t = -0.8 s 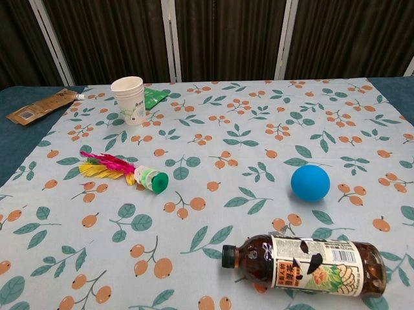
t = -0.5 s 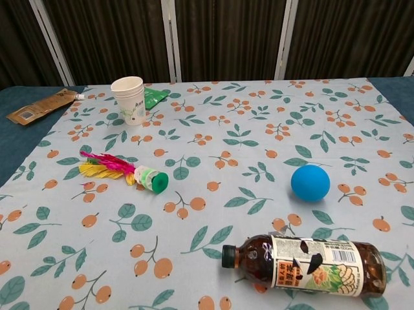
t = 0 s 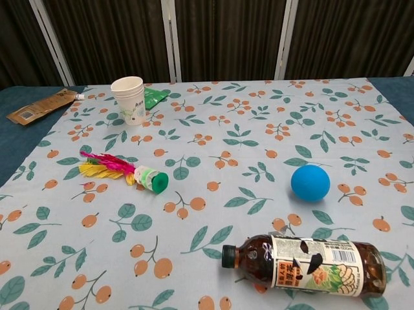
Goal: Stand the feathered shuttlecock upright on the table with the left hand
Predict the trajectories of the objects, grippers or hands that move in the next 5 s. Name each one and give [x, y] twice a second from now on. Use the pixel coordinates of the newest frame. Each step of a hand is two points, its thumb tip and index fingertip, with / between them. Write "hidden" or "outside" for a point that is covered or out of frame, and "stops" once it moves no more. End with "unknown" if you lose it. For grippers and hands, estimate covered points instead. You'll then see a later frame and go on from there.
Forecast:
colorful feathered shuttlecock: [126, 172] [126, 172] [126, 172] [126, 172] [126, 172] [126, 172] [126, 172] [126, 172] [127, 171] [131, 165] [136, 152]
left robot hand: outside [0, 137]/[19, 102] [36, 148]/[47, 125] [67, 157]/[72, 144] [84, 160]/[88, 147] [90, 161]/[94, 152] [94, 159]/[96, 153] [95, 159]/[96, 154] [96, 157]/[96, 153] [101, 146]/[102, 142] [113, 126]/[114, 122]

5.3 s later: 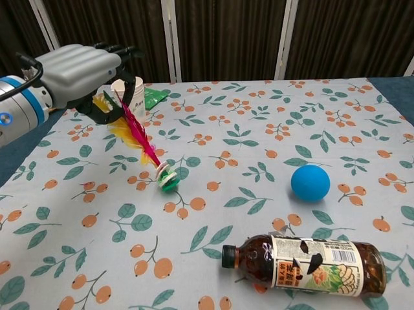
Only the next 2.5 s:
colorful feathered shuttlecock: [138, 141] [128, 130] [131, 153] [125, 160] [141, 167] [138, 165]
left robot hand: [123, 111]/[125, 107] [124, 101]/[128, 97] [118, 108]/[121, 106] [122, 107]/[124, 105] [83, 65]/[99, 45] outside

